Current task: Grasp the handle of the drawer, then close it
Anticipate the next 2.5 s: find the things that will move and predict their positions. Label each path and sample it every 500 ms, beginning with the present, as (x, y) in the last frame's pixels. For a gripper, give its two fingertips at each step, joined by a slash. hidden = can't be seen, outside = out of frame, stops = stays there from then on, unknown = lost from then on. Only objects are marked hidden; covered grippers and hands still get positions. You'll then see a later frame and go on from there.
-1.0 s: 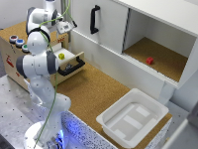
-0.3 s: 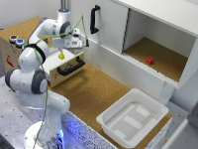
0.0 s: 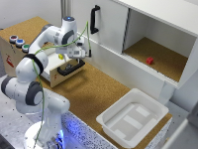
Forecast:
gripper: (79, 58)/(67, 58) (78, 59)/(66, 59) (81, 62)/(71, 57) (84, 64)/(76, 57) (84, 68)/(76, 61) (85, 70)/(76, 64)

